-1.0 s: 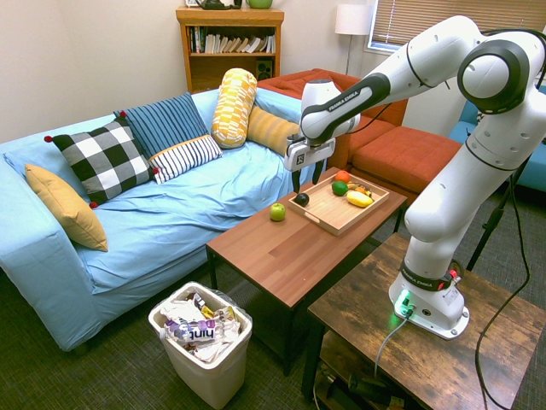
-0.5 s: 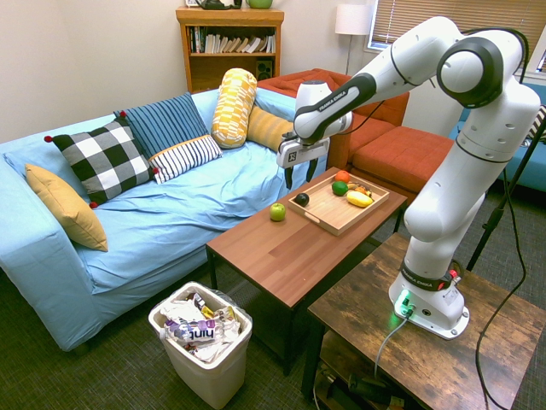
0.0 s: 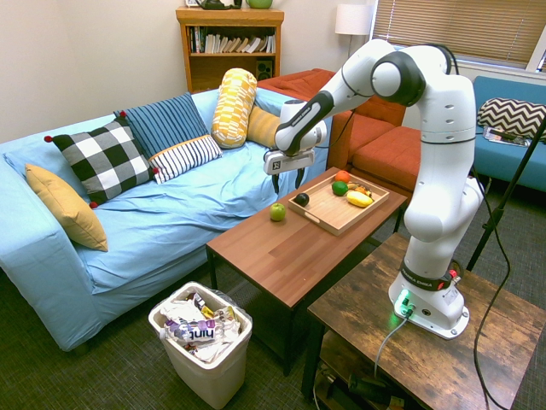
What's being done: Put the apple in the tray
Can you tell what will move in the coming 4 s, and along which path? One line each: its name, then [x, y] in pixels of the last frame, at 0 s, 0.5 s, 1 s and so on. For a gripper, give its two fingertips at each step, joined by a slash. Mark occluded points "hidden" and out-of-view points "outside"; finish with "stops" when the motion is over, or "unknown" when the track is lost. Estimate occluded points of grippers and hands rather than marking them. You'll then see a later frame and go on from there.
green apple: [277, 212] [277, 212] [277, 212] [277, 212] [276, 212] [307, 190] [327, 187] [332, 199] [333, 204]
robot gripper: [277, 194]/[297, 189] [269, 202]/[288, 197] [265, 211]/[284, 207] [267, 218]/[286, 213] [268, 217]/[285, 213] [298, 195]/[315, 192] [318, 191]/[336, 189] [323, 203]/[340, 202] [324, 209]/[341, 208]

